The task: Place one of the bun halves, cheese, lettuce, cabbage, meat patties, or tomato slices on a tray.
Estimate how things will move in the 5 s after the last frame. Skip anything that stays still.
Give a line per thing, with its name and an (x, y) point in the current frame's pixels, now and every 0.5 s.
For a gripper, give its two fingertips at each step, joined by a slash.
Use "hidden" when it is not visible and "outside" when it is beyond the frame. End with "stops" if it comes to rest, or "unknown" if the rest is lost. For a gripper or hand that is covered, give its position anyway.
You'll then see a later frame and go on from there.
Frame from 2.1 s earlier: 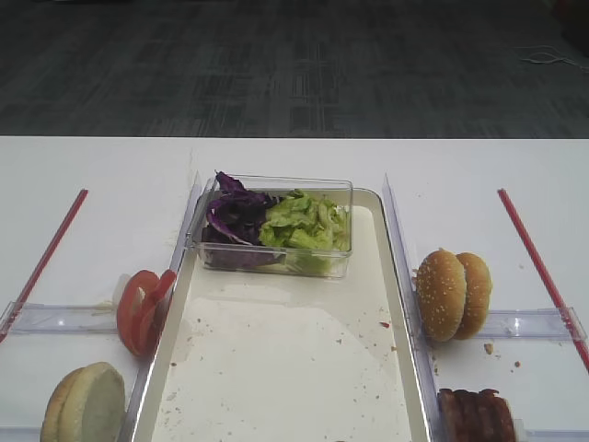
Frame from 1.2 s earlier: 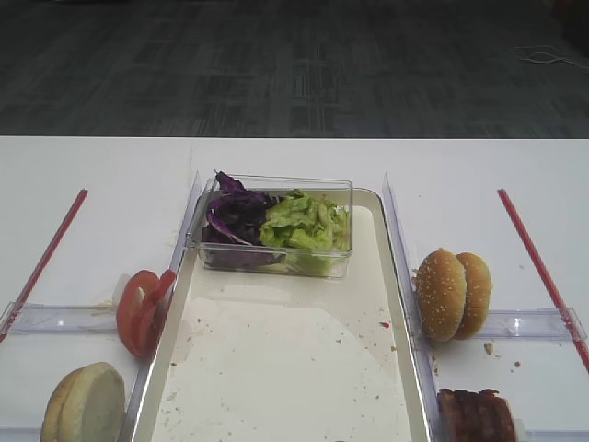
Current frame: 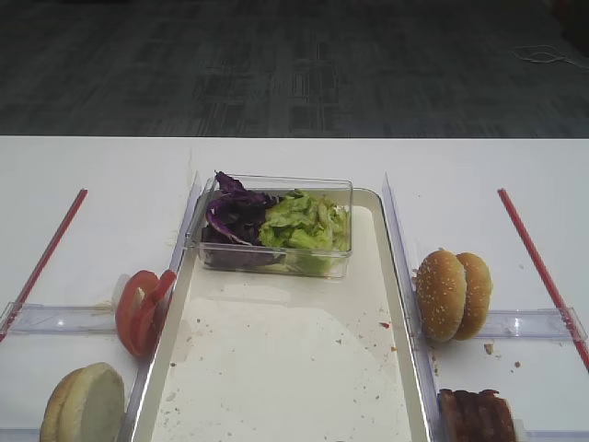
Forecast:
robot's left gripper: outside outside outside (15, 364)/(87, 361) (44, 381)/(119, 377) (72, 387)/(144, 384) (77, 397)/(147, 396) (80, 401)/(147, 401) (79, 398)/(140, 400) (78, 401)/(138, 403) (82, 413)/(137, 416)

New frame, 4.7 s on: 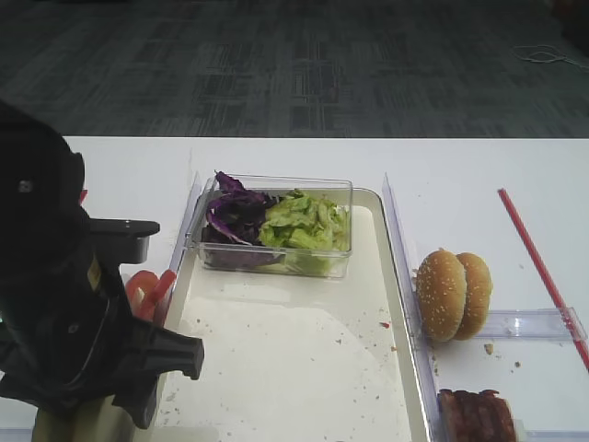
plain bun half: (101, 413) (100, 413) (99, 412) (99, 410) (101, 403) (103, 395) (99, 384) (86, 367) (67, 352) (21, 331) (36, 306)
robot's left gripper: (80, 412)/(139, 415) (83, 413)/(131, 416) (93, 412)/(115, 413) (95, 412)/(110, 413) (93, 394)/(108, 395) (93, 382)/(108, 382) (87, 371)/(103, 372) (65, 347)/(81, 347) (52, 335)/(68, 335) outside/(14, 316) outside

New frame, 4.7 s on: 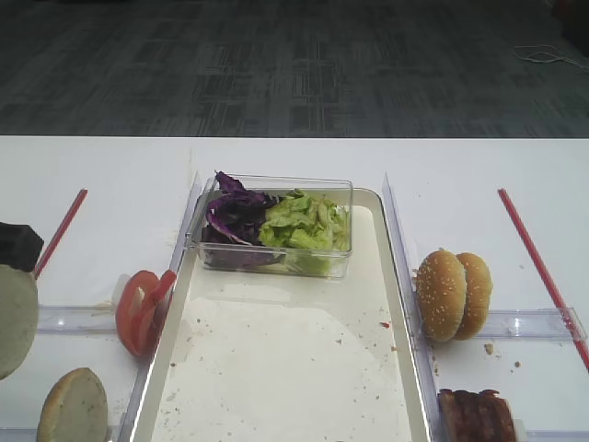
plain bun half: (0, 322) (64, 292) (127, 263) (184, 248) (232, 254) (274, 264) (273, 307) (280, 330) (289, 341) (305, 363) (306, 365)
robot's left gripper: outside outside/(12, 300) (54, 254)/(67, 254) (198, 215)/(209, 211) (251, 194)/(260, 188) (259, 259)/(268, 254) (259, 297)/(267, 292) (269, 323)/(277, 319) (272, 327)/(284, 323) (256, 333)/(301, 316) (256, 314)/(303, 296)

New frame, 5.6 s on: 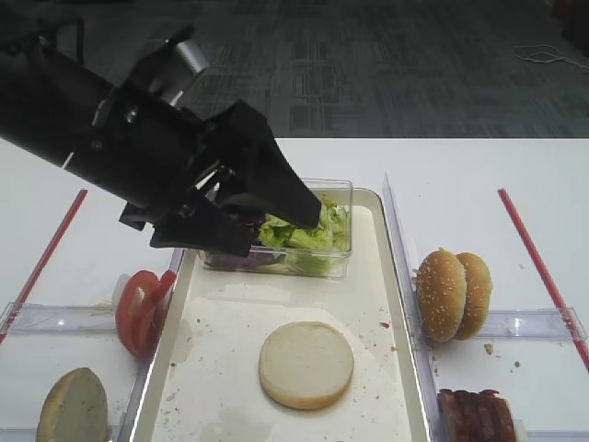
robot's left gripper: (258, 248)/(308, 222) (236, 243)/(290, 219) (105, 278)/(166, 280) (53, 282)/(117, 292) outside outside outside outside outside stops

